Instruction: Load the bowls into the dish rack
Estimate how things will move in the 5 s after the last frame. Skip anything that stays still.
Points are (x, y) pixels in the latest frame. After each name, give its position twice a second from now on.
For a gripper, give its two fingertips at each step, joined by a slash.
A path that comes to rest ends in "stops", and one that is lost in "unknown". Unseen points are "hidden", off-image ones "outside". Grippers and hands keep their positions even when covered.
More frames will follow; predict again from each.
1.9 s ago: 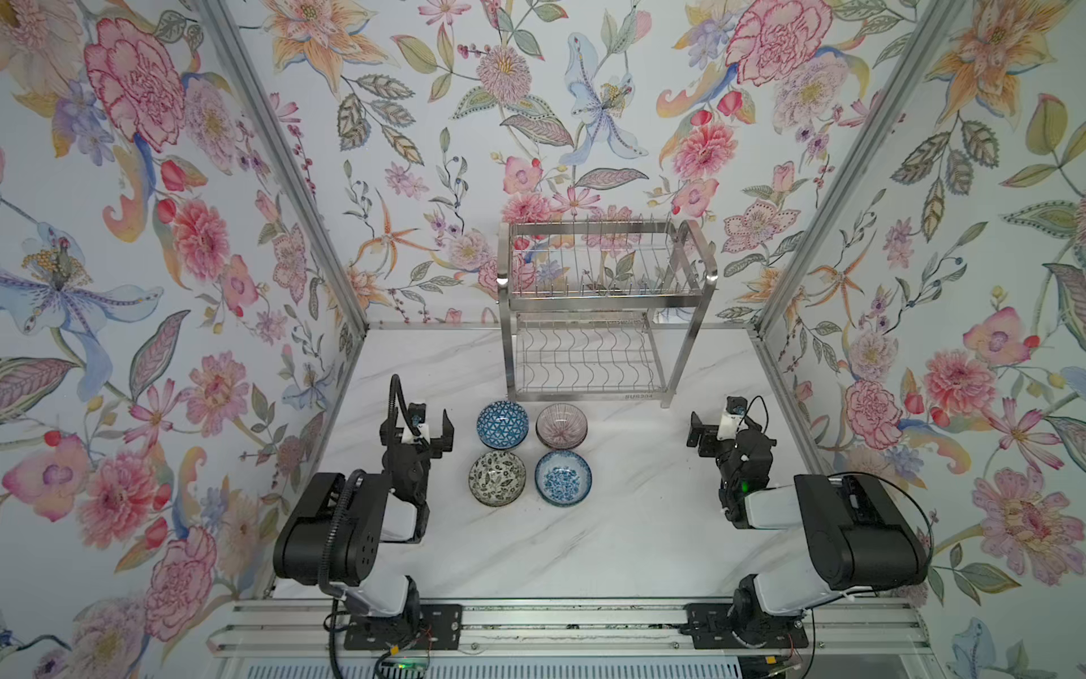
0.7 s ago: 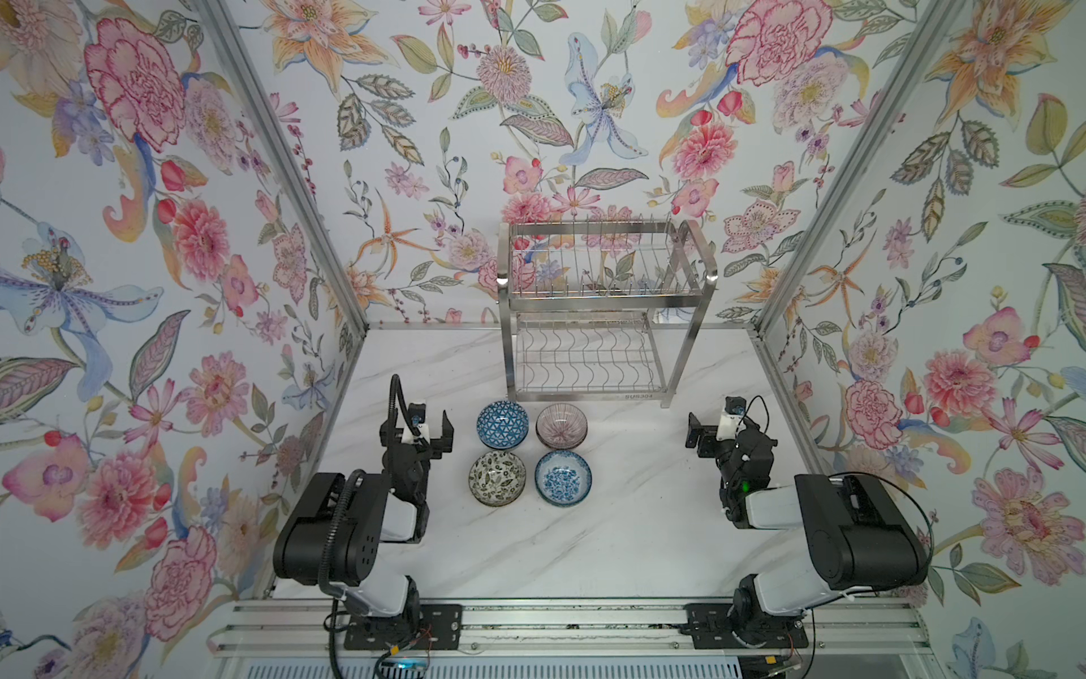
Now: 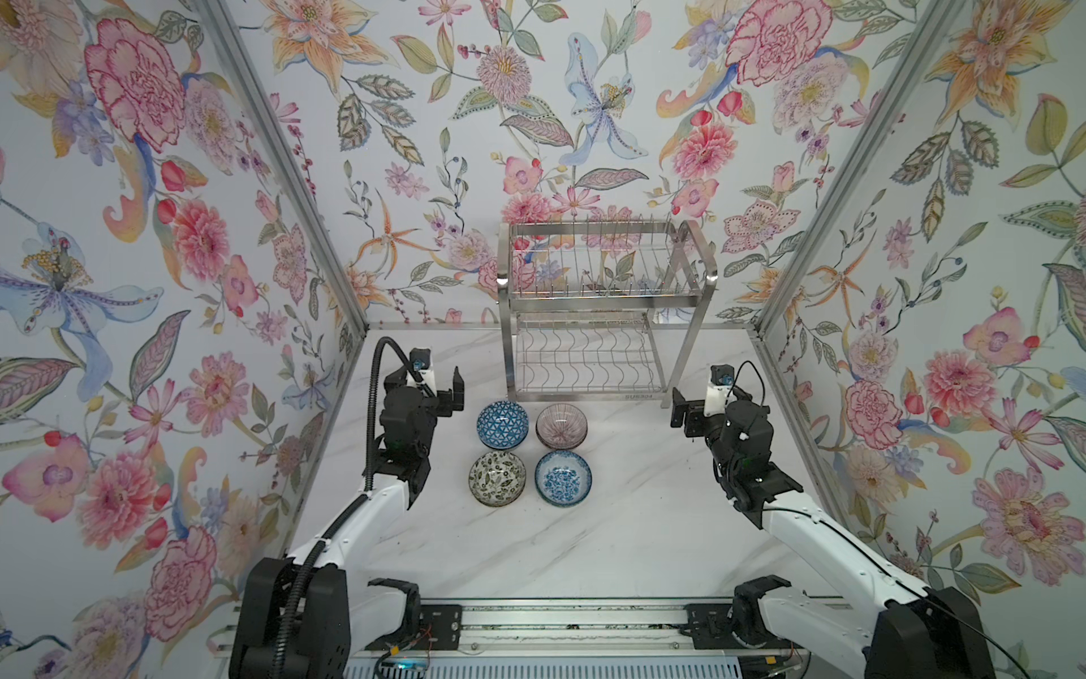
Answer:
dark blue lattice-patterned bowl: (502, 424) (502, 424) (502, 424) (502, 424) (502, 424) (504, 422) (504, 421) (504, 421) (504, 419) (504, 415) (505, 401)
robot's left gripper: (410, 367)/(457, 370) (452, 405)/(490, 411) (465, 410)/(487, 413) (469, 414)/(487, 416) (477, 414)/(489, 415) (480, 414)/(485, 415) (471, 407)/(489, 409) (474, 411)/(491, 412) (480, 412)/(485, 413) (481, 411)/(484, 411) (477, 390)/(480, 391)
robot's right gripper: (675, 390)/(723, 387) (645, 396)/(689, 388) (644, 389)/(688, 381) stops

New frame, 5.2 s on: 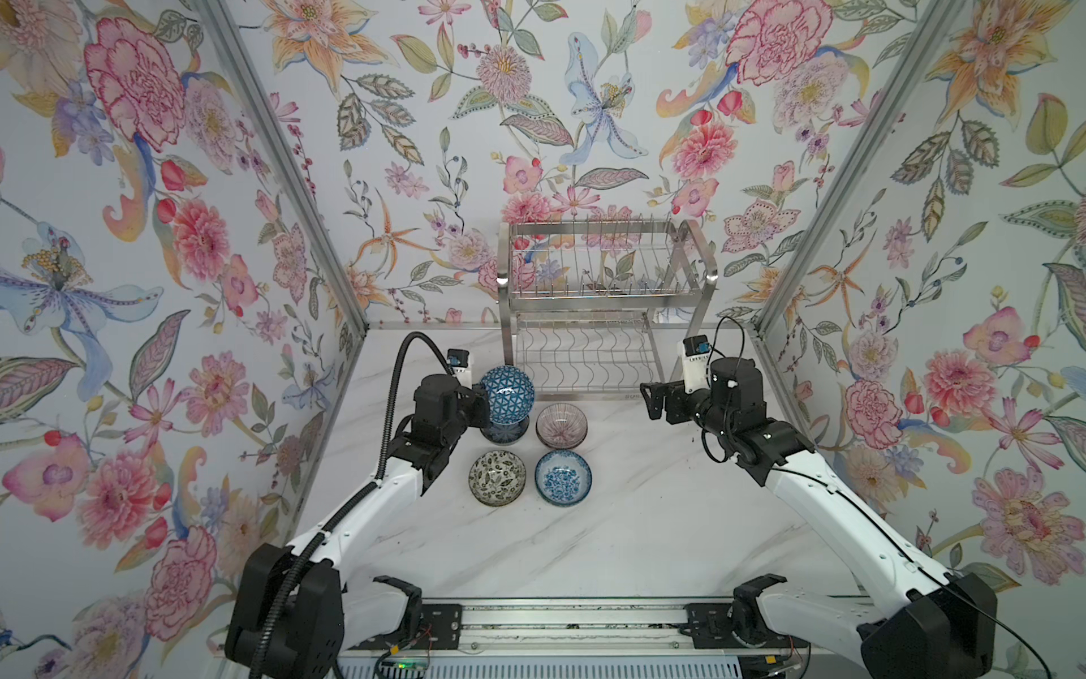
dark blue lattice-patterned bowl: (506, 396) (560, 418) (572, 418) (573, 419) (580, 420) (597, 412) (622, 398) (633, 392) hidden hidden hidden
robot's left gripper: (482, 388)/(485, 388) (537, 404)/(540, 405) (552, 406)/(555, 407) (556, 407)/(558, 408) (564, 404)/(567, 405) (521, 375)/(562, 389) (423, 363)/(475, 375) (409, 383)/(458, 395) stops
robot's right gripper: (641, 387)/(683, 380) (600, 400)/(638, 389) (590, 411)/(627, 404) (588, 414)/(612, 411) (601, 418)/(603, 418) (613, 403)/(615, 403) (650, 387)/(653, 386) (664, 369)/(666, 368) (646, 347)/(648, 345) (639, 326)/(641, 324) (643, 311)/(645, 310)

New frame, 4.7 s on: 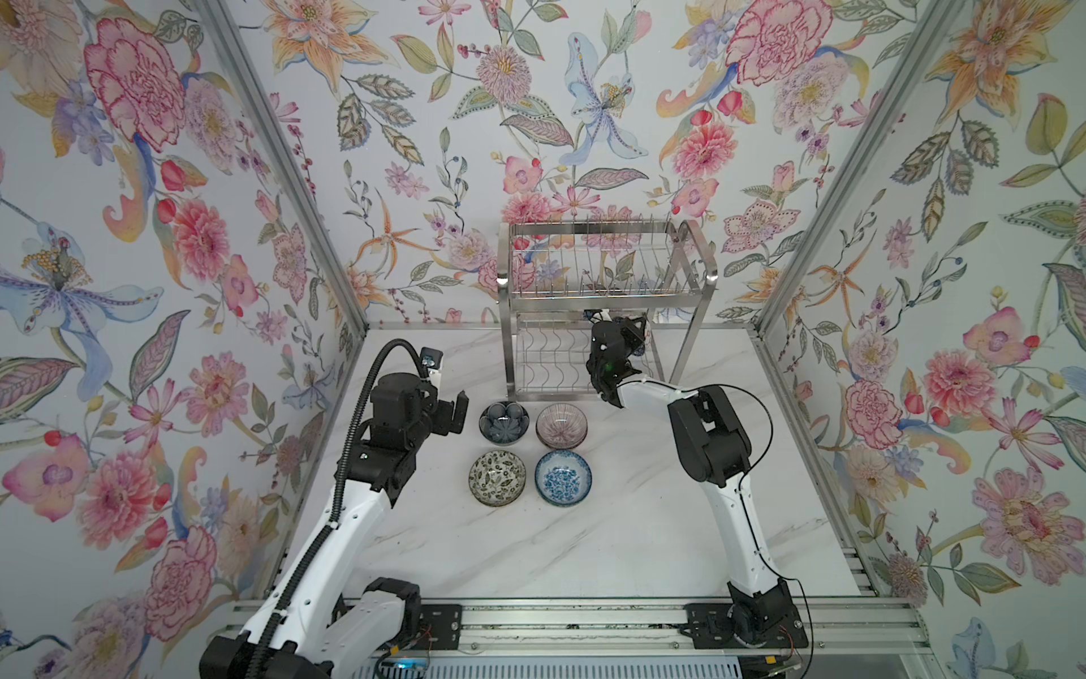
robot's left gripper: (415, 382)/(462, 394) (416, 383)/(463, 395) (417, 384)/(464, 397) (419, 385)/(465, 397) (422, 385)/(468, 397) (426, 385)/(472, 398) (426, 385)/(472, 398) (440, 384)/(485, 400) (461, 393)/(505, 408) (500, 412)/(540, 426) (525, 409)/(549, 417)
robot's right gripper: (642, 320)/(643, 319) (646, 312)/(647, 311) (645, 313)/(646, 312) (639, 322)/(645, 316) (620, 334)/(645, 313) (604, 372)/(636, 348) (626, 392)/(670, 372) (670, 388)/(721, 373) (688, 399)/(741, 387) (678, 405)/(727, 392) (668, 403)/(716, 392)

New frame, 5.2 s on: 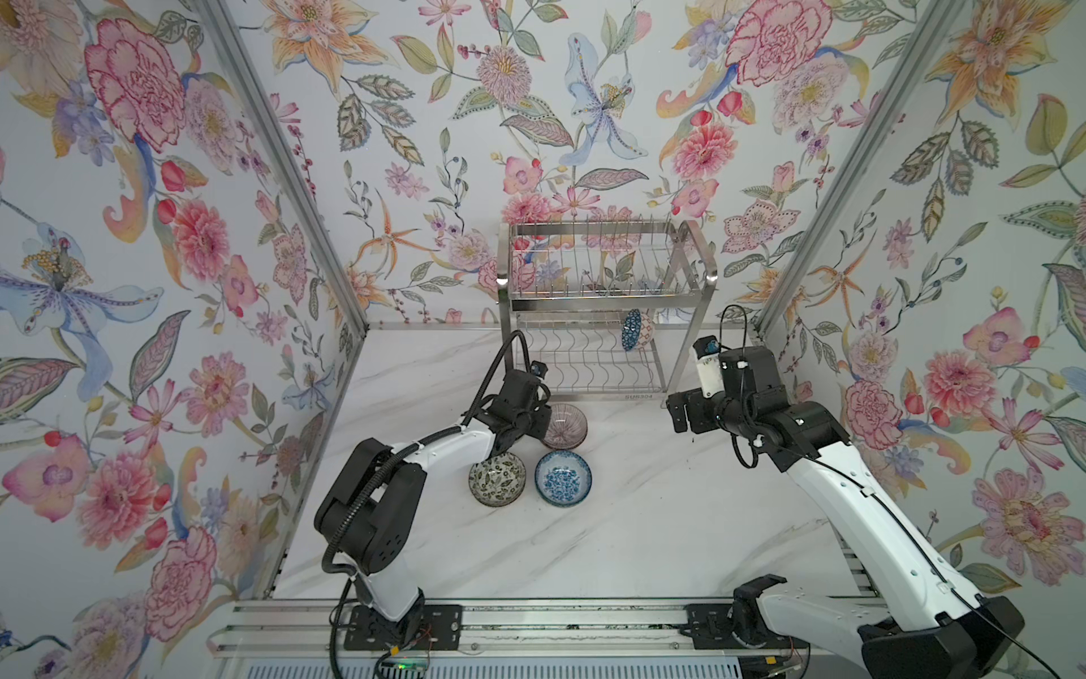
pink striped bowl: (562, 426) (563, 425) (564, 424) (565, 421) (562, 423) (562, 423) (562, 423) (563, 420) (563, 417) (563, 406) (569, 401)
robot's left gripper: (534, 408)/(549, 413) (540, 412)/(548, 415) (543, 411)/(544, 412) (541, 410)/(542, 410) (533, 407)/(544, 411) (535, 405)/(549, 410) (539, 410)/(546, 413) (542, 407)/(545, 408) (542, 405)/(544, 406) (543, 392)/(546, 393) (549, 391)/(551, 391)
robot's right gripper: (668, 403)/(716, 392) (668, 403)/(715, 392) (667, 404)/(715, 392) (667, 403)/(715, 391) (667, 403)/(715, 391) (666, 403)/(714, 391) (666, 403)/(714, 391) (667, 403)/(715, 391) (667, 403)/(715, 390) (665, 403)/(713, 391) (611, 394)/(654, 389)

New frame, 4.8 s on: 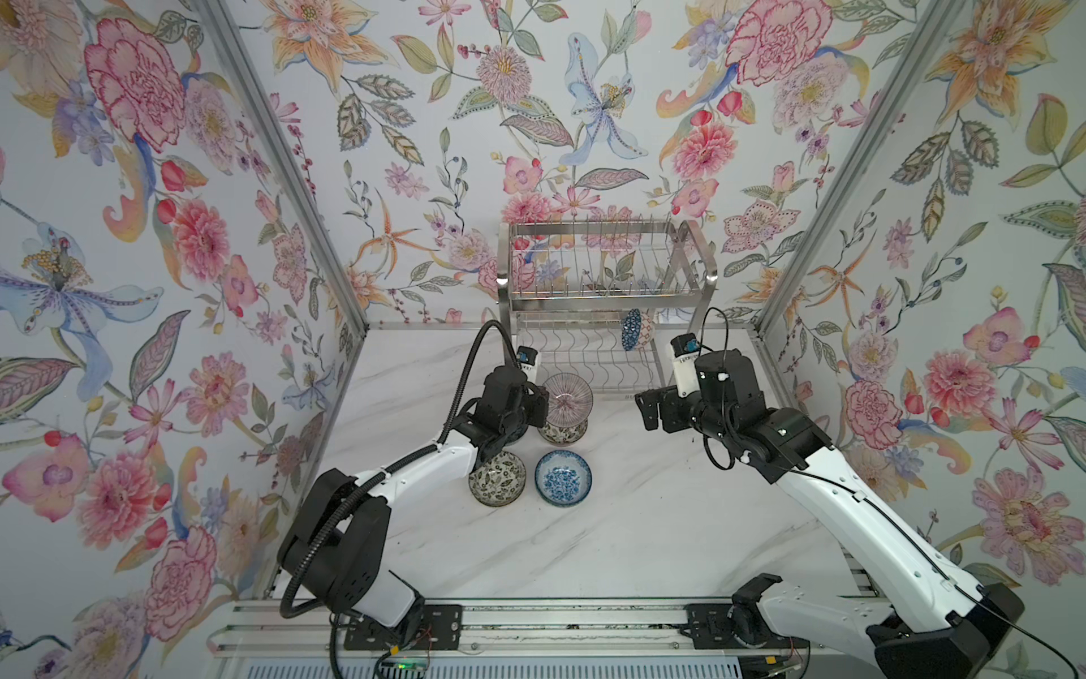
pink striped bowl: (565, 401) (573, 401) (578, 397) (585, 397) (599, 387) (623, 381) hidden hidden hidden hidden hidden
robot's left gripper: (543, 390)/(546, 391) (553, 395)/(556, 396) (555, 389)/(558, 390) (545, 385)/(570, 391) (443, 353)/(492, 364) (428, 382)/(474, 393) stops
robot's right gripper: (638, 397)/(684, 387) (589, 391)/(630, 390) (584, 396)/(605, 398) (598, 397)/(602, 397) (622, 381)/(626, 380) (649, 370)/(653, 369) (652, 355)/(655, 354) (652, 343)/(654, 341) (656, 347)/(658, 345) (651, 353)/(658, 348) (639, 360)/(667, 339)

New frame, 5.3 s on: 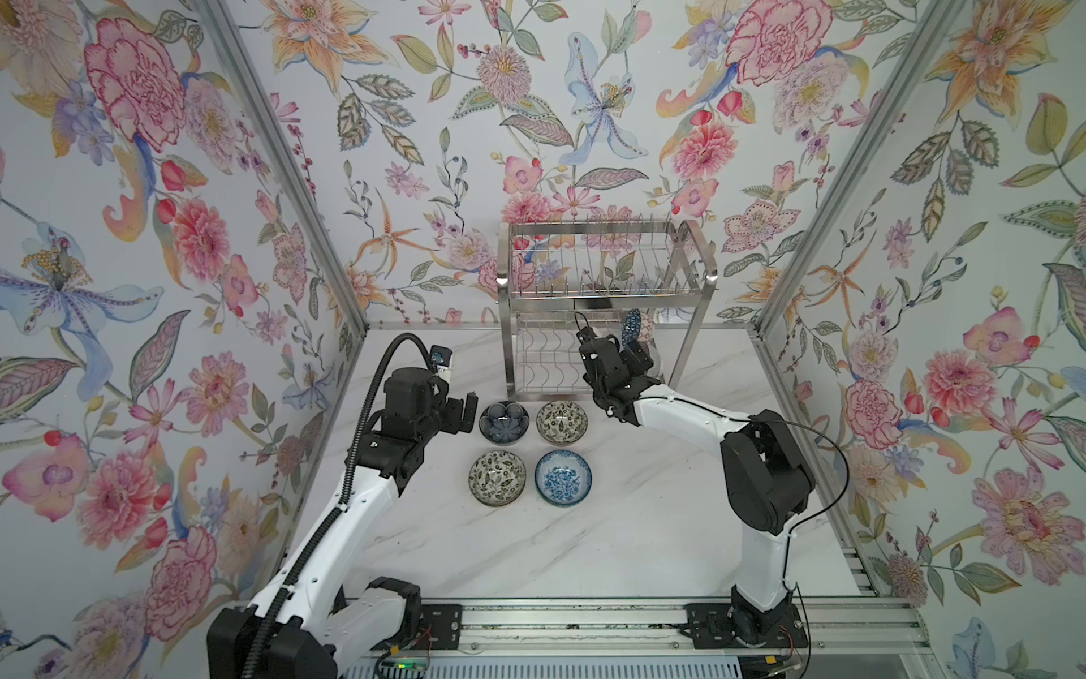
robot's left gripper: (427, 385)/(473, 396) (436, 409)/(483, 417) (450, 450)/(493, 456) (462, 460)/(489, 462) (470, 463)/(484, 464) (475, 464)/(480, 464) (478, 461)/(480, 462) (473, 461)/(476, 461) (462, 459)/(483, 462) (470, 462)/(484, 464) (476, 463)/(479, 463)
robot's right gripper: (607, 368)/(640, 346) (601, 383)/(644, 366) (640, 383)/(686, 373) (652, 389)/(698, 380) stops

